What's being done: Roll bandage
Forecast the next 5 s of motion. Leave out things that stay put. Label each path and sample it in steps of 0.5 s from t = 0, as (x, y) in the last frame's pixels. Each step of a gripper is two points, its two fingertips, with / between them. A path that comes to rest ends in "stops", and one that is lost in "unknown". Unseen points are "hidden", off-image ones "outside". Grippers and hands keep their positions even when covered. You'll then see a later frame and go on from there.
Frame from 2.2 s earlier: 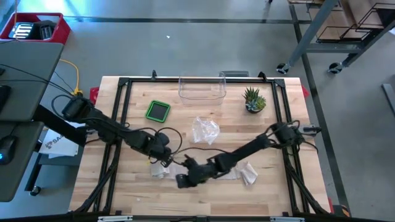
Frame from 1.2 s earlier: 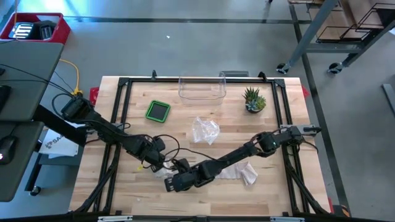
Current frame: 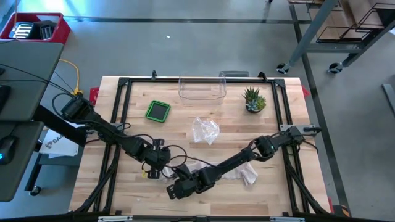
robot's left gripper: (165, 161)/(165, 161) (164, 162)/(164, 162) (165, 162)/(165, 162) (168, 165)/(168, 165) (162, 157)/(162, 157) (159, 161)/(159, 161) (165, 168)/(165, 168) (162, 169)/(162, 169) (157, 160)/(157, 162) (155, 162)/(156, 165) (162, 180)/(162, 180)
robot's right gripper: (175, 183)/(175, 183) (171, 181)/(171, 181) (175, 188)/(175, 188) (175, 182)/(175, 182) (175, 180)/(175, 180) (175, 180)/(175, 180) (175, 180)/(175, 180) (174, 180)/(174, 180) (175, 181)/(175, 181) (205, 179)/(205, 179) (222, 180)/(222, 180)

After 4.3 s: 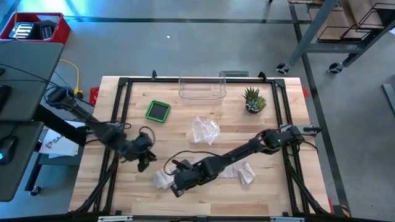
robot's left gripper: (155, 157)/(156, 160) (159, 178)/(160, 180) (165, 175)/(165, 175) (171, 179)/(171, 179) (158, 175)/(158, 175) (162, 178)/(162, 178) (161, 177)/(161, 177) stops
robot's right gripper: (181, 184)/(181, 184) (218, 184)/(218, 184) (239, 172)/(239, 172) (234, 172)/(234, 172) (230, 173)/(230, 173) (225, 177)/(225, 177) (246, 167)/(246, 167) (235, 173)/(235, 173) (246, 168)/(246, 168) (246, 162)/(246, 162) (243, 169)/(243, 169)

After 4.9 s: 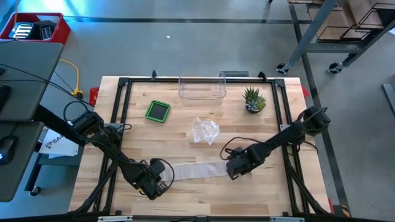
robot's left gripper: (158, 178)/(158, 178) (158, 177)/(158, 177) (157, 176)/(157, 176) (156, 177)/(156, 177) (154, 178)/(154, 178) (151, 176)/(151, 176) (152, 172)/(152, 172) (152, 173)/(152, 173) (160, 168)/(160, 168) (150, 167)/(150, 167) (158, 168)/(158, 168)
robot's right gripper: (241, 171)/(241, 171) (257, 160)/(257, 160) (237, 168)/(237, 168) (246, 165)/(246, 165) (253, 150)/(253, 150) (251, 146)/(251, 146) (244, 154)/(244, 154) (254, 161)/(254, 161) (256, 164)/(256, 164) stops

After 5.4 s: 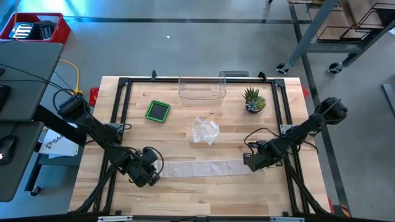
robot's left gripper: (156, 169)/(156, 169) (151, 173)/(151, 173) (148, 173)/(148, 173) (152, 172)/(152, 172) (153, 172)/(153, 172) (153, 173)/(153, 173) (153, 173)/(153, 173) (153, 171)/(153, 171) (139, 164)/(139, 164) (137, 168)/(137, 168) (146, 169)/(146, 169)
robot's right gripper: (257, 164)/(257, 164) (260, 164)/(260, 164) (261, 165)/(261, 165) (256, 166)/(256, 166) (232, 163)/(232, 163) (181, 168)/(181, 168) (175, 173)/(175, 173) (179, 170)/(179, 170) stops

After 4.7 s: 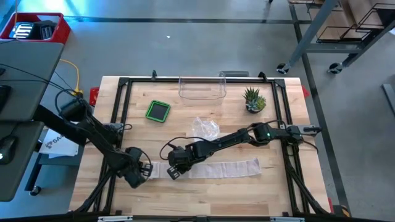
white bandage: (202, 170) (203, 171) (204, 171) (204, 171) (204, 171) (203, 171) (203, 171) (203, 171) (203, 171) (207, 170) (212, 170)
robot's left gripper: (139, 168)/(139, 168) (149, 171)/(149, 171) (143, 170)/(143, 170) (158, 174)/(158, 174) (152, 175)/(152, 175) (143, 171)/(143, 171) (141, 172)/(141, 172) (154, 173)/(154, 173) (163, 166)/(163, 166) (147, 172)/(147, 172) (137, 172)/(137, 172)
robot's right gripper: (179, 171)/(179, 171) (179, 171)/(179, 171) (181, 171)/(181, 171) (181, 171)/(181, 171) (181, 170)/(181, 170) (183, 172)/(183, 172) (188, 172)/(188, 172) (189, 171)/(189, 171) (189, 171)/(189, 171) (194, 170)/(194, 170) (203, 168)/(203, 168)

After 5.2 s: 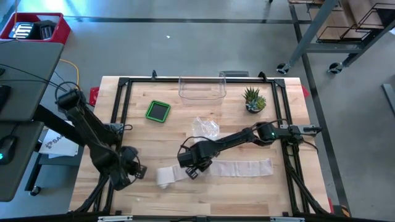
robot's left gripper: (138, 169)/(138, 169) (163, 178)/(163, 178) (168, 183)/(168, 183) (166, 183)/(166, 183) (148, 176)/(148, 176) (154, 179)/(154, 179) (143, 170)/(143, 170) (139, 168)/(139, 168) (137, 181)/(137, 181) (137, 174)/(141, 176) (143, 170)/(148, 172)
robot's right gripper: (204, 167)/(204, 167) (199, 160)/(199, 160) (191, 173)/(191, 173) (185, 174)/(185, 174) (192, 172)/(192, 172) (190, 172)/(190, 172) (190, 166)/(190, 166) (170, 176)/(170, 176) (159, 179)/(163, 176) (162, 182)/(167, 177) (157, 176)/(163, 172)

